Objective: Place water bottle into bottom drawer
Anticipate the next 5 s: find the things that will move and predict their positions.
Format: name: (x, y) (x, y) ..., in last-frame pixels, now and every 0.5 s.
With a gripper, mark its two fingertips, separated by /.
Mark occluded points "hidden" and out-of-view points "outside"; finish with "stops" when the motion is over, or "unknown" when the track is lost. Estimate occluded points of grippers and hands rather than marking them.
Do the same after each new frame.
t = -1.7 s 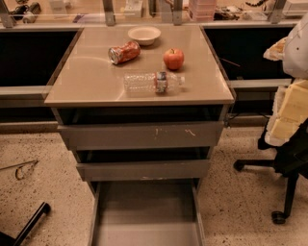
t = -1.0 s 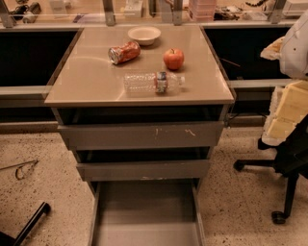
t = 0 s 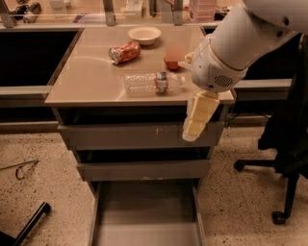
robot gripper with yellow fingers: (189, 139)/(179, 63) (173, 130)/(165, 56) (164, 126)/(156, 56) (156, 122)/(148, 58) (143, 114)/(133, 57) (135, 108)/(126, 56) (136, 106)/(128, 55) (140, 105)/(132, 53) (144, 105)/(138, 52) (145, 106)/(138, 54) (145, 109)/(138, 61)

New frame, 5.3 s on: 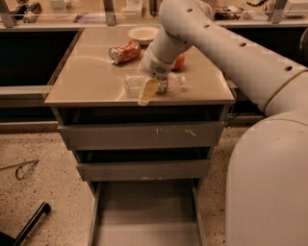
clear plastic water bottle: (154, 83) (155, 84) (157, 81) (156, 106) (157, 114) (155, 131) (154, 160) (151, 165) (146, 180) (143, 188) (142, 192)
robot gripper with yellow fingers: (141, 104)/(138, 70) (141, 99)/(140, 73) (141, 93)/(141, 68) (138, 117)/(141, 91) (140, 125)/(142, 100) (138, 141)/(139, 119) (136, 170)/(138, 150) (134, 174)/(136, 155) (129, 189)/(132, 170) (126, 196)/(130, 178) (125, 200)/(129, 184)

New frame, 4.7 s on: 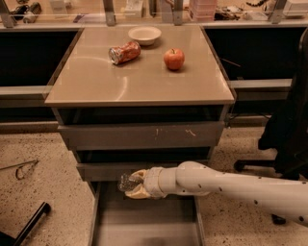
clear plastic water bottle: (143, 186) (142, 195) (140, 202) (137, 208) (138, 213) (139, 216) (138, 217) (140, 218) stops
robot gripper with yellow fingers: (126, 194)/(130, 177) (125, 203)/(128, 187) (124, 209)/(127, 194) (122, 215)/(126, 200) (123, 219)/(127, 205) (125, 221)/(129, 207) (124, 222)/(128, 208) (126, 222)/(130, 208) (127, 223)/(131, 209) (128, 223)/(132, 209) (128, 221)/(133, 207)

